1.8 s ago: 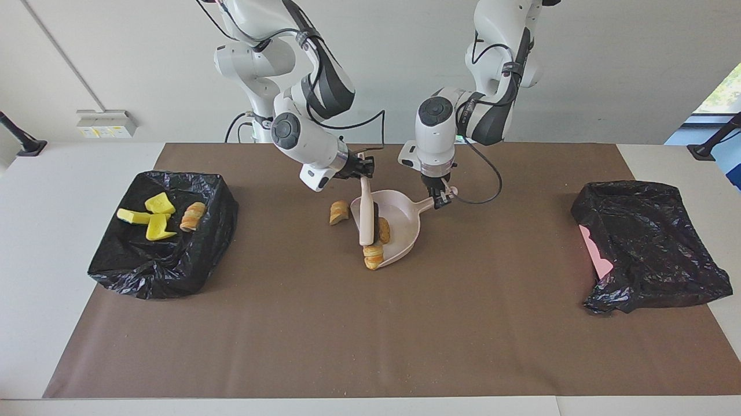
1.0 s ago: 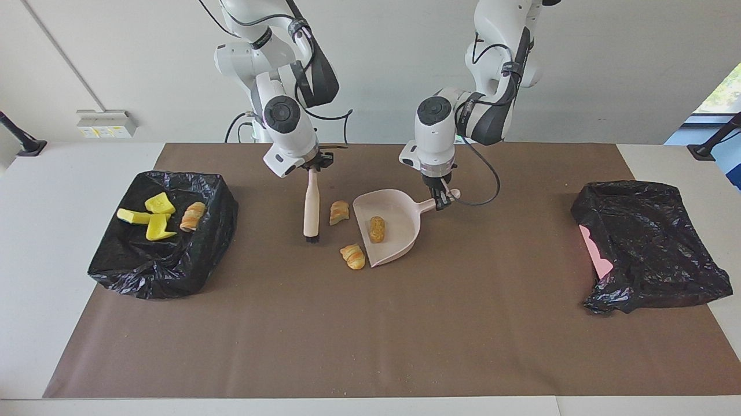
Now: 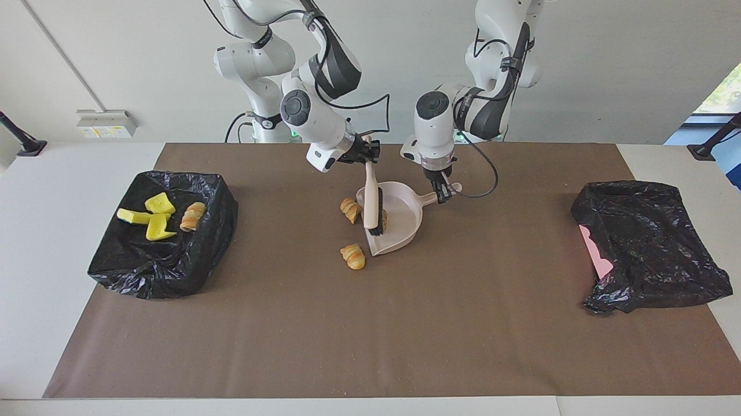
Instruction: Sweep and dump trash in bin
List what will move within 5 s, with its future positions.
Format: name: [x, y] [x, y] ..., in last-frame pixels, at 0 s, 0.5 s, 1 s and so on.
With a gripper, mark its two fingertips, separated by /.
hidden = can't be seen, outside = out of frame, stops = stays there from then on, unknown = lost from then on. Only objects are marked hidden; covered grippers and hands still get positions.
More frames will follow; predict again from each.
beige hand brush: [372, 195] [344, 198] [337, 196] [364, 191] [351, 203] [322, 244] [350, 237] [376, 217] [364, 206] [367, 175] [369, 168]
pink dustpan: [397, 215] [398, 219] [397, 220] [398, 221] [403, 226] [402, 228] [402, 228] [404, 227] [414, 226] [454, 226] [547, 215]
toy croissant piece: [351, 210] hidden [359, 212] [386, 209] [387, 213] [389, 216] [392, 215] [401, 215] [415, 215] [453, 212] [541, 201]
golden brown bread piece: [381, 220] [381, 223] [382, 224] [385, 227] [390, 234] [393, 237] [399, 237] [413, 236] [427, 237] [469, 236] [571, 223]
striped toy croissant: [352, 257] [352, 257] [352, 257] [352, 257] [352, 257] [352, 257] [371, 243] [397, 233] [412, 232] [452, 231] [548, 220]
robot's left gripper: [438, 195]/[441, 203] [437, 195]/[442, 202] [437, 195]/[442, 202] [437, 195]/[442, 202] [440, 198]/[445, 205] [441, 199]/[447, 205] [441, 199]/[447, 205] [442, 198]/[447, 205] [454, 202]/[459, 209] [491, 199]/[497, 207] [586, 182]/[595, 189]
robot's right gripper: [367, 163]/[374, 161] [333, 165]/[341, 164] [324, 167]/[332, 166] [365, 160]/[373, 159] [342, 169]/[351, 167] [299, 216]/[308, 213] [334, 205]/[342, 202] [365, 184]/[373, 181] [356, 176]/[364, 174] [362, 144]/[371, 144] [359, 143]/[367, 143]

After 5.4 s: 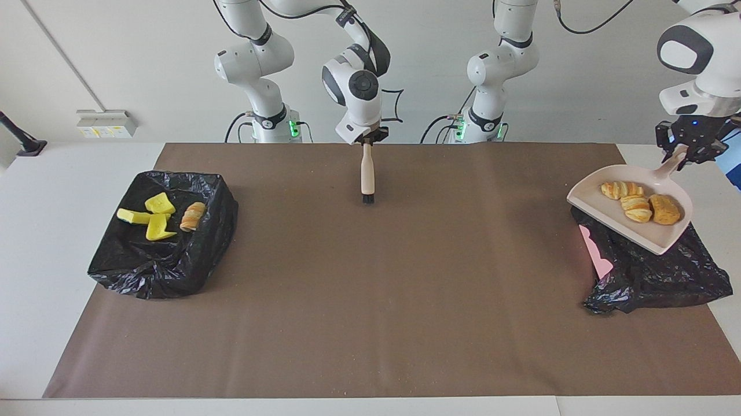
pink dustpan: [633, 205] [688, 205] [699, 203] [707, 189] [657, 200] [590, 220] [506, 242] [429, 260] [388, 269] [364, 279] [361, 281]
toy croissant piece: [622, 190] [673, 190] [657, 194] [627, 202] hidden hidden [626, 203] stops
golden brown bread piece: [665, 209] [718, 209] [692, 219] [658, 236] stops
striped toy croissant: [636, 208] [688, 210] [668, 217] [637, 218] stops
robot's left gripper: [666, 162]/[678, 168] outside outside outside [736, 131]/outside [619, 169]/[631, 174] [520, 189]/[532, 192] [431, 209]/[442, 210] [387, 217]/[398, 218] [362, 235]/[372, 235] [361, 233]/[371, 234]
robot's right gripper: [363, 144]/[371, 144] [363, 145]/[370, 145] [362, 147]/[371, 147] [356, 158]/[383, 158] [345, 173]/[374, 173] [316, 170]/[349, 173] [284, 155]/[320, 157] [253, 142]/[291, 146] [189, 109]/[231, 113] [142, 101]/[184, 105] [146, 107]/[189, 111]

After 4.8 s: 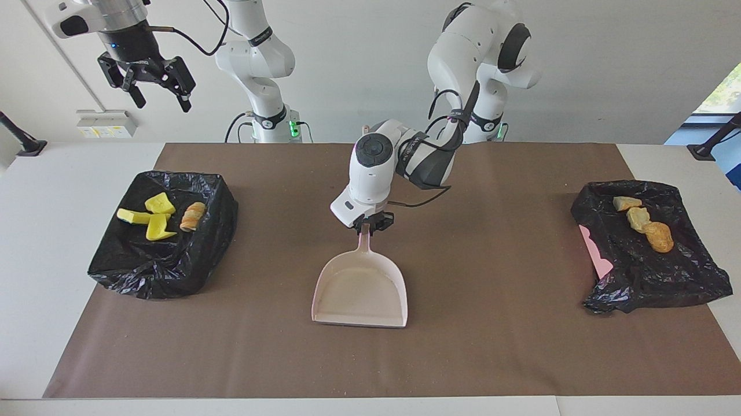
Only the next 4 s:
robot's left gripper: [360, 233]/[370, 234] [362, 230]/[376, 231] [374, 218]/[408, 218] [456, 178]/[494, 180] [536, 144]/[577, 147] [567, 129]/[610, 133] [572, 129]/[615, 132] [565, 128]/[608, 132] [564, 124]/[606, 128]
robot's right gripper: [144, 105]/[186, 109] [149, 116]/[191, 119] [164, 123]/[206, 125] [163, 123]/[205, 125] [160, 124]/[203, 126] stops

